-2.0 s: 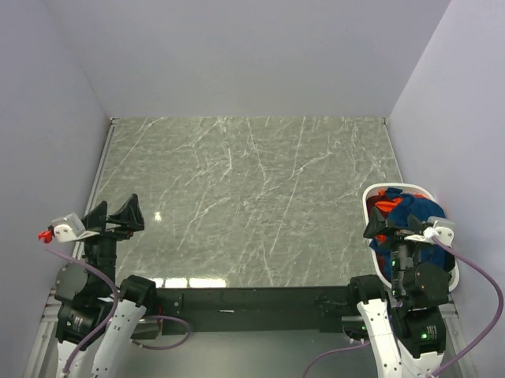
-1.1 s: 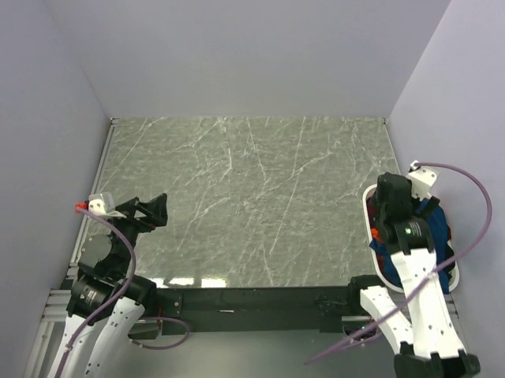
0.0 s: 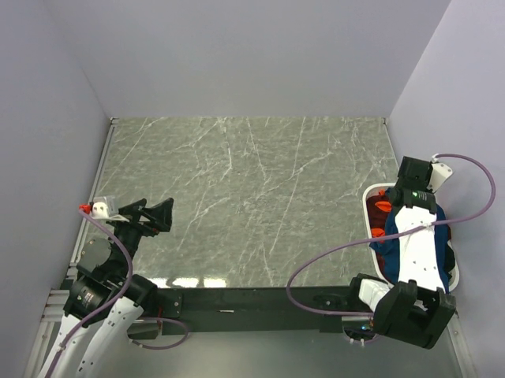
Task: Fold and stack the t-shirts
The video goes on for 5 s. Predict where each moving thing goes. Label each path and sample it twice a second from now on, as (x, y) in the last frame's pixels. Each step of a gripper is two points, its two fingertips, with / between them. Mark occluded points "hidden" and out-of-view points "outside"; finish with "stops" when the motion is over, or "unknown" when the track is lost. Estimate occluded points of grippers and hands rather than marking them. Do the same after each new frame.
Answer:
orange t-shirt: (395, 214) (395, 214) (395, 214) (395, 214) (399, 208) (406, 215) stops
robot's right gripper: (408, 203)/(412, 206) (400, 193)/(400, 193) (392, 173)/(411, 185) (407, 204)/(416, 212) (403, 179)/(403, 179) (403, 202)/(410, 208) (413, 201)/(425, 211) (442, 205)/(442, 205) (404, 172)/(420, 180) (382, 184)/(401, 181) (382, 190)/(397, 184)

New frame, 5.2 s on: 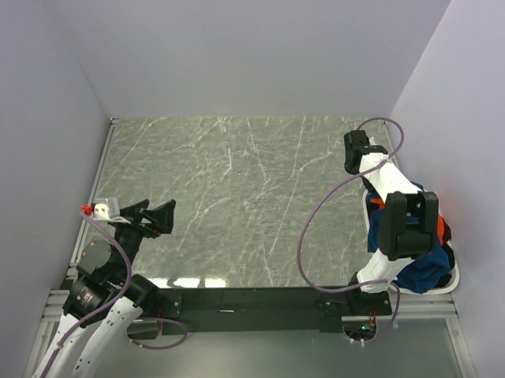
blue t-shirt with white print: (407, 232) (408, 228) (419, 216) (389, 195) (286, 174) (244, 186) (230, 198) (230, 198) (231, 198) (232, 193) (225, 179)
orange t-shirt: (406, 216) (402, 214) (397, 213) (398, 216) (406, 223) stops
robot's left gripper: (149, 199)/(174, 199) (149, 199)/(174, 199) (151, 199)/(176, 199) (154, 199)/(179, 198) (154, 199)/(179, 198) (152, 199)/(178, 196) (174, 206)/(199, 202) (189, 229)/(213, 221) (190, 230)/(207, 222) (170, 200)/(170, 200) (115, 148)/(115, 148)
robot's right gripper: (388, 190)/(397, 187) (416, 180)/(416, 180) outside (425, 70)/(425, 70) (253, 70)/(253, 70) (183, 158)/(200, 146) (282, 194)/(300, 194) (289, 212)/(307, 212) (291, 219)/(304, 219) (305, 211)/(305, 211) (337, 168)/(337, 168)

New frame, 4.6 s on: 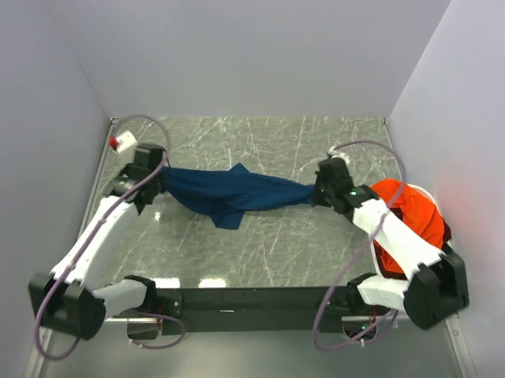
blue t-shirt with white print: (232, 192) (222, 175) (230, 170) (237, 169) (237, 169) (237, 169) (237, 169) (239, 175) stops
robot's left gripper: (152, 177)/(152, 177) (108, 141)/(108, 141) (166, 118)/(169, 118) (162, 144)/(186, 136) (168, 207)/(191, 198) (166, 201)/(189, 193) (167, 201)/(190, 193) (174, 212)/(196, 203) (204, 228)/(216, 225) (213, 214)/(215, 214) (190, 217)/(190, 217)
robot's right gripper: (314, 196)/(314, 196) (340, 165)/(340, 165) (329, 173)/(329, 173) (307, 173)/(322, 177) (248, 219)/(259, 216) (229, 221)/(238, 219) (228, 217)/(228, 217) (250, 222)/(259, 221) (274, 208)/(284, 207) (279, 217)/(289, 216) (283, 216)/(294, 215)

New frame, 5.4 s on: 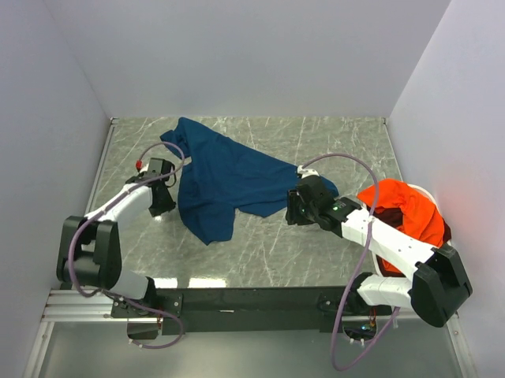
robot's left gripper: (161, 213)/(168, 210) (191, 228)/(198, 225) (187, 232)/(193, 230) (165, 228)/(178, 223) (168, 225)/(187, 215) (172, 234)/(190, 224) (180, 241)/(195, 235) (182, 242)/(192, 238) (179, 229)/(179, 229) (154, 186)/(154, 186) (149, 178)/(149, 178)
robot's right gripper: (287, 217)/(297, 216) (288, 215)/(298, 214) (292, 223)/(302, 222) (294, 223)/(304, 222) (293, 224)/(303, 223) (296, 227)/(306, 226) (296, 227)/(307, 226) (298, 226)/(309, 225) (304, 216)/(319, 217) (313, 200)/(328, 208) (310, 212)/(323, 221)

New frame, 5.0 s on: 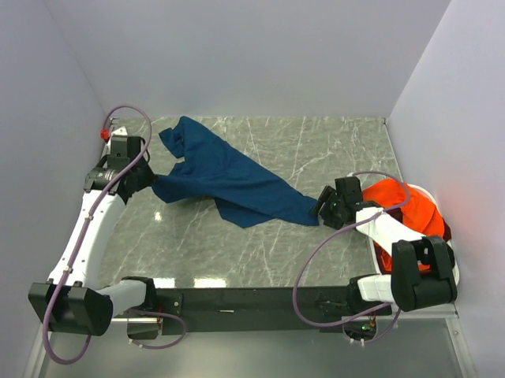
blue t-shirt with white print: (225, 178) (221, 180) (216, 183) (215, 185) (215, 185) (215, 185) (216, 184) (220, 158) (208, 135) (198, 201) (231, 226)
robot's left gripper: (149, 178)/(149, 178) (144, 176)/(144, 176) (136, 174)/(136, 174) (147, 189)/(147, 189) (148, 191)/(148, 191) (149, 191)/(149, 191) (146, 191)/(146, 191) (134, 139)/(134, 139) (50, 70)/(50, 70) (1, 88)/(1, 88) (155, 141)/(155, 141)
robot's right gripper: (310, 212)/(323, 221) (304, 215)/(310, 221) (325, 201)/(333, 207) (310, 223)/(321, 228) (300, 219)/(313, 224) (299, 226)/(309, 230) (304, 227)/(304, 227) (323, 162)/(323, 162) (373, 92)/(373, 92) (397, 125)/(397, 125) (331, 165)/(331, 165)

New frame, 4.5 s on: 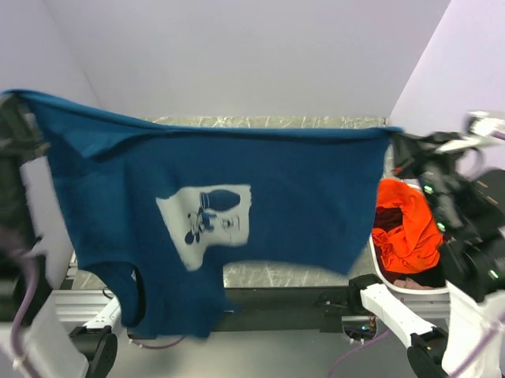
blue t-shirt with white print: (201, 206) (233, 227) (241, 223) (243, 213) (244, 213) (244, 216) (244, 219) (244, 222) stops
robot's left gripper: (15, 87)/(15, 87) (158, 145)/(158, 145) (174, 129)/(174, 129) (177, 129)/(177, 129) (176, 141)/(176, 141) (173, 155)/(173, 155) (170, 161)/(170, 161) (173, 194)/(173, 194) (175, 200)/(175, 200) (172, 191)/(172, 191) (176, 220)/(176, 220)
robot's right gripper: (391, 127)/(391, 127) (329, 168)/(329, 168) (327, 148)/(327, 148) (327, 144)/(327, 144) (328, 152)/(328, 152) (332, 154)/(332, 154) (334, 163)/(334, 163) (335, 180)/(335, 180) (335, 184)/(335, 184) (337, 185)/(337, 185) (334, 190)/(337, 191)

